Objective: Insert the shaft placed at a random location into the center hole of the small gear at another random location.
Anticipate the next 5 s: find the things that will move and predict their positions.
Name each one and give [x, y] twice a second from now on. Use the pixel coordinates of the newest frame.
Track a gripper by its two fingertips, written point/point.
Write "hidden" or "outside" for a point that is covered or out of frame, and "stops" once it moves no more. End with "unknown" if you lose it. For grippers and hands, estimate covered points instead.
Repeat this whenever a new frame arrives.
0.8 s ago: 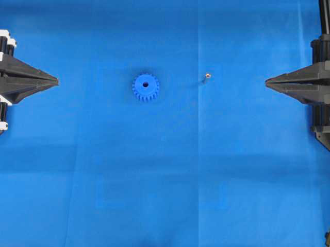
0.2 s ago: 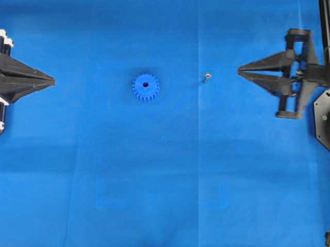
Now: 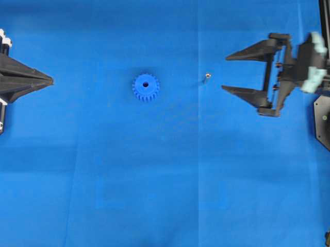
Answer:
small metal shaft: [207, 78] [207, 78] [207, 78] [207, 78] [210, 72] [196, 69] [161, 72] [148, 77] [142, 81] stops
robot's right gripper: [223, 87]/[229, 55] [204, 84]/[212, 59] [201, 85]/[208, 67] [204, 77]/[205, 75] [205, 70]/[206, 68] [194, 68]/[195, 65] [153, 72]/[153, 69] [135, 77]/[135, 74] [136, 82]/[137, 79] [137, 83]/[138, 80] [137, 79]/[138, 76]

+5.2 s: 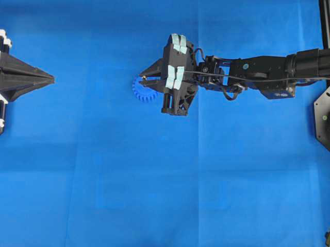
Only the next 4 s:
small metal shaft: [144, 79] [145, 81] [146, 83] [147, 83] [145, 85] [146, 89] stops
robot's right gripper: [139, 79]/[139, 76] [138, 81]/[139, 78] [141, 83]/[142, 80] [141, 86]/[142, 83] [142, 88]/[144, 83] [142, 98]/[149, 71] [164, 90]/[170, 59] [196, 92]/[202, 60] [208, 92]/[214, 59]

